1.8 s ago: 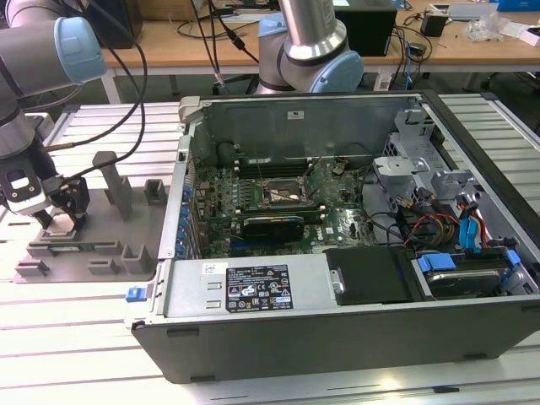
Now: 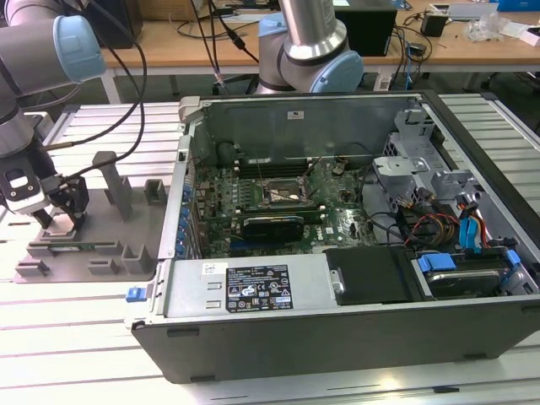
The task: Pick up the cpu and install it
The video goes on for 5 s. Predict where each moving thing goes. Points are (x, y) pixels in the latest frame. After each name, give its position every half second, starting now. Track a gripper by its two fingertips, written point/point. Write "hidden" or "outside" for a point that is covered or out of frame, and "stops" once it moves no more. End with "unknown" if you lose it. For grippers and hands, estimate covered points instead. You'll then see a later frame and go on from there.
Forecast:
silver square CPU: (61, 225) (61, 225) (61, 225) (58, 222) (55, 218) (54, 215) (52, 211) (50, 206) (47, 201) (45, 197) (42, 192)
gripper: (79, 222)/(49, 223) (77, 223)/(51, 223) (76, 222)/(50, 222) (74, 218)/(48, 218) (72, 214)/(46, 214) (71, 211)/(44, 211) (69, 207)/(42, 208) (67, 202)/(39, 203) (65, 198)/(37, 198) (63, 193)/(35, 193) (61, 188)/(32, 188)

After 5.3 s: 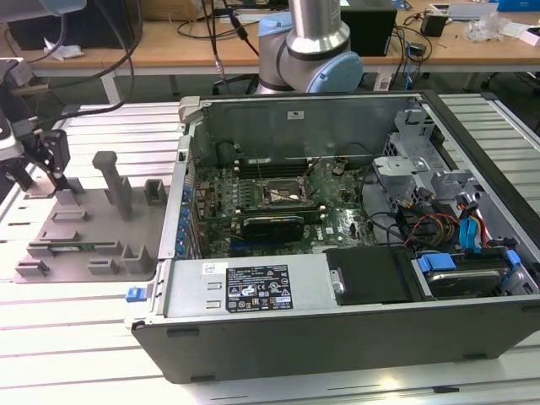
silver square CPU: (40, 189) (38, 185) (35, 178) (30, 169) (26, 161) (21, 152) (17, 143) (11, 132) (9, 127) (9, 125) (14, 125)
gripper: (59, 184)/(31, 185) (57, 178)/(28, 179) (54, 171)/(24, 172) (51, 164)/(21, 164) (47, 156)/(16, 156) (43, 149)/(12, 149) (38, 138)/(7, 139) (33, 128)/(1, 129) (30, 121)/outside (31, 121)/outside (37, 121)/(4, 122)

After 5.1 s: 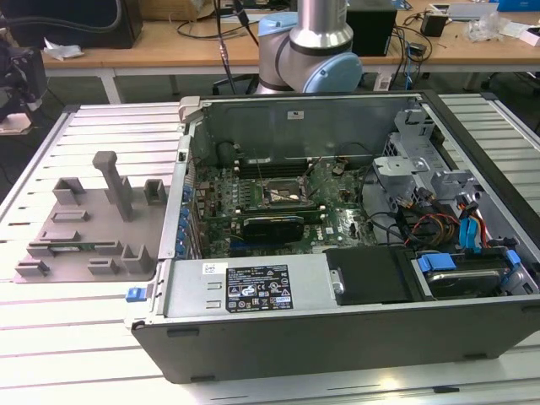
silver square CPU: (14, 125) (23, 124) (33, 124) (45, 124) (57, 123) (69, 123) (81, 121) (94, 121) (106, 121) (119, 120) (132, 120)
gripper: (38, 121)/(5, 121) (46, 121)/(14, 121) (58, 121)/(25, 121) (70, 121)/(37, 121) (81, 120)/(48, 121) (91, 120)/(58, 121) (104, 120)/(72, 120) (115, 120)/(83, 120) (128, 120)/(96, 120) (141, 119)/(109, 120) (155, 119)/(123, 120)

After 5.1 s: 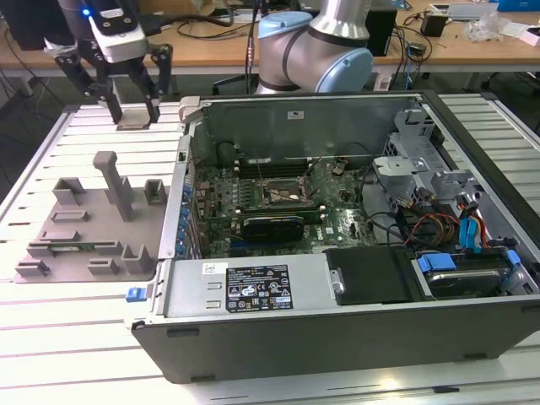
silver square CPU: (134, 120) (154, 119) (175, 118) (195, 117) (215, 117) (232, 116) (247, 115) (262, 115) (267, 116) (268, 118) (270, 120)
gripper: (157, 119)/(126, 120) (172, 119)/(141, 119) (195, 119)/(164, 119) (216, 118)/(184, 119) (237, 118)/(206, 118) (253, 118)/(222, 118) (269, 117)/(238, 118) (282, 117)/(251, 118) (283, 117)/(253, 117) (284, 118)/(253, 118) (287, 121)/(257, 122)

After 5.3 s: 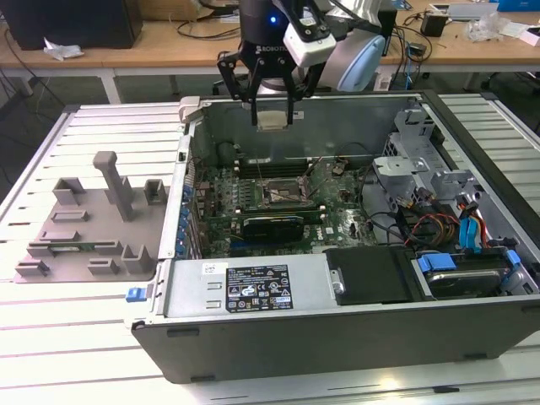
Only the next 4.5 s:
silver square CPU: (272, 121) (275, 127) (278, 134) (281, 140) (283, 146) (285, 152) (285, 156) (285, 161) (285, 165) (284, 170)
gripper: (289, 124)/(259, 124) (293, 130)/(263, 131) (295, 137)/(266, 137) (297, 142)/(268, 143) (298, 148)/(270, 149) (300, 155)/(273, 156) (300, 162)/(272, 162) (299, 167)/(272, 168) (297, 171)/(272, 172) (297, 172)/(272, 174)

